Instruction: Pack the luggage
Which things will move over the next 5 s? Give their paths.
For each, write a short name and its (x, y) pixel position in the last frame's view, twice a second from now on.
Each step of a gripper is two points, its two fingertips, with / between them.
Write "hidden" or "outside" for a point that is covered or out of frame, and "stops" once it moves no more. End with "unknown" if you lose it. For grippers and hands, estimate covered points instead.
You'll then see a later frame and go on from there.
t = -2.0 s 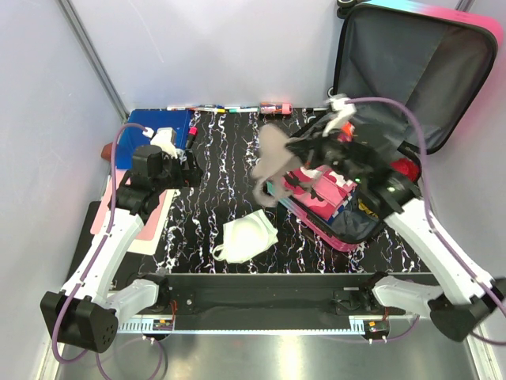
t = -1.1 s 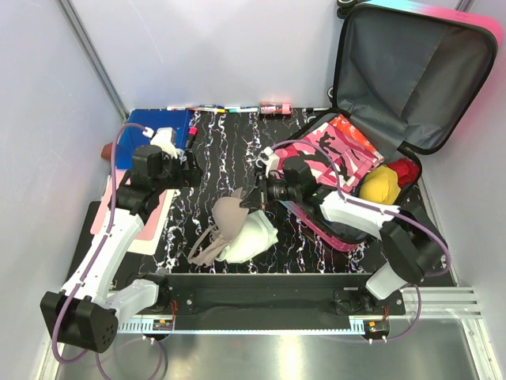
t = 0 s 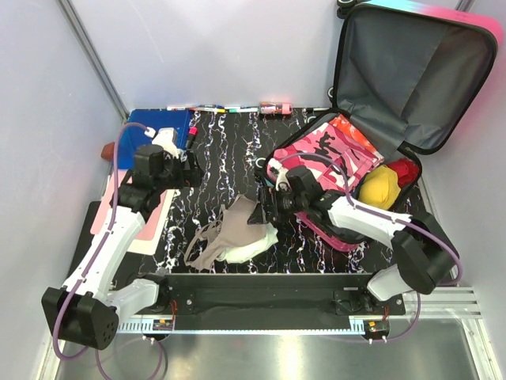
robot's right gripper: (250, 221)/(267, 219) (239, 209)/(254, 200) (237, 217)/(248, 208) (238, 215)/(245, 210) (238, 220)/(245, 215) (242, 218)/(242, 218) (238, 215)/(250, 207) (248, 225)/(264, 219) (248, 226)/(265, 221) (248, 227)/(266, 222) (251, 229)/(269, 224)

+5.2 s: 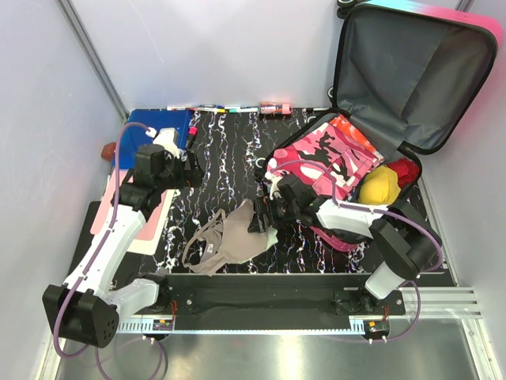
taupe bra: (230, 239) (231, 239) (229, 238) (225, 238) (219, 238) (217, 238) (217, 238) (217, 238) (215, 238) (213, 238) (216, 222)
white bra: (247, 238) (247, 238) (245, 238) (242, 237) (239, 237) (238, 237) stops
robot's right gripper: (251, 229)/(269, 224) (250, 230)/(268, 227) (257, 223)/(268, 220) (255, 225)/(261, 223) (248, 223)/(248, 223) (242, 222)/(249, 220) (244, 233)/(253, 231) (241, 235)/(251, 233) (238, 237)/(246, 235) (240, 235)/(240, 235) (227, 214)/(227, 214)

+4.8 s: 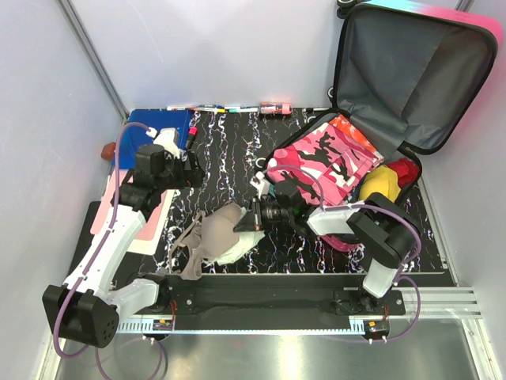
taupe bra: (211, 237) (222, 207) (251, 181) (300, 176) (337, 175) (333, 187) (330, 199) stops
robot's right gripper: (235, 229)/(235, 229) (224, 198)/(224, 198) (273, 160)/(273, 160) (337, 155)/(337, 155) (353, 167)/(353, 167) (344, 191)/(344, 191) (342, 210)/(342, 210) (341, 208)/(341, 208) (326, 194)/(346, 199) (341, 192)/(364, 199) (347, 193)/(357, 196)

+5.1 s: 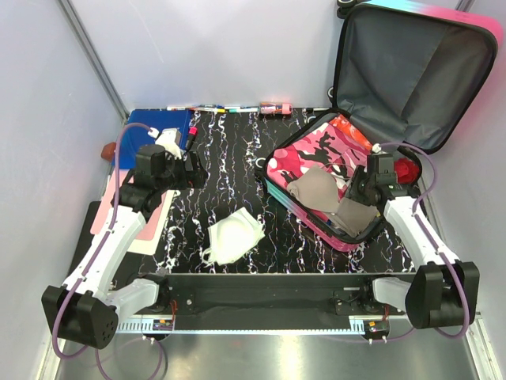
white bra: (234, 237) (234, 237) (234, 237) (234, 237) (234, 237) (234, 237) (234, 237) (230, 236) (231, 235) (251, 221) (295, 212)
robot's left gripper: (181, 174)/(207, 174) (181, 174)/(207, 174) (181, 174)/(207, 174) (181, 175)/(208, 175) (182, 168)/(208, 167) (181, 162)/(207, 161) (176, 161)/(203, 160) (175, 164)/(203, 163) stops
robot's right gripper: (346, 193)/(354, 196) (340, 193)/(356, 199) (308, 178)/(325, 176) (252, 210)/(266, 205) (247, 229)/(261, 229) (250, 232)/(265, 232) (248, 235)/(263, 235) (249, 234)/(255, 234) (252, 233)/(252, 233) (263, 218)/(263, 218) (310, 207)/(310, 207)

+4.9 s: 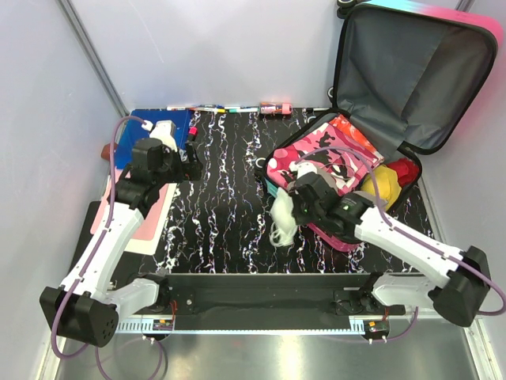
white bra: (285, 215) (328, 205) (344, 202) (348, 205) (352, 207) stops
robot's right gripper: (295, 213)/(295, 213) (357, 196)/(357, 196) (368, 192)/(368, 192) (375, 192)/(375, 192) (377, 195)/(377, 195) (366, 192)/(391, 191) (337, 195)/(355, 195) (339, 199)/(352, 200) (331, 192)/(349, 193) (294, 220)/(308, 216) (313, 234)/(330, 232)

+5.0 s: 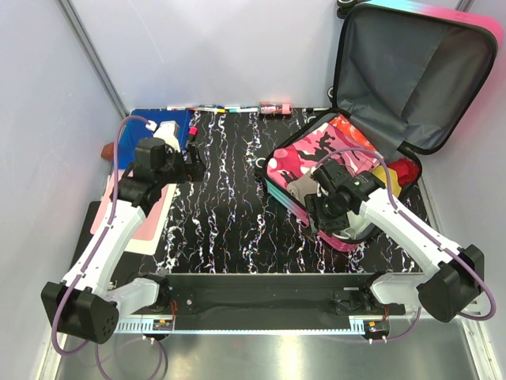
robot's right gripper: (311, 234)/(328, 232) (327, 221)/(348, 219) (343, 209)/(364, 209) (328, 207)/(345, 207) (322, 214)/(339, 213) (337, 158)/(361, 159) (423, 103)/(448, 116) (463, 68)/(489, 83) (473, 49)/(501, 61) (489, 45)/(502, 48) (490, 63)/(490, 63)

